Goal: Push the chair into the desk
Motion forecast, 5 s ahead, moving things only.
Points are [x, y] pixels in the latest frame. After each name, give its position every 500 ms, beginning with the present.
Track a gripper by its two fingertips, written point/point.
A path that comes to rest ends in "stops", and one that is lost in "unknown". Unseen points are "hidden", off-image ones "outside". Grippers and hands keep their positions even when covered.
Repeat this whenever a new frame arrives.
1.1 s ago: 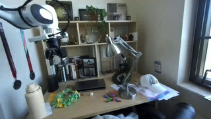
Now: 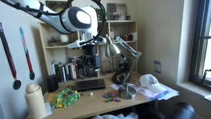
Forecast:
black office chair: [171, 113] [171, 113] [171, 113] [171, 113] [171, 113] [171, 113] [167, 114] [154, 111] [136, 108] [122, 108] [120, 108]
gripper: [96, 76]/[88, 73] [117, 93]/[110, 86] [135, 114]/[128, 102] outside/[144, 116] outside outside outside outside/[143, 115] [129, 114]/[123, 101] [112, 105]/[106, 96] [108, 103]/[103, 95]

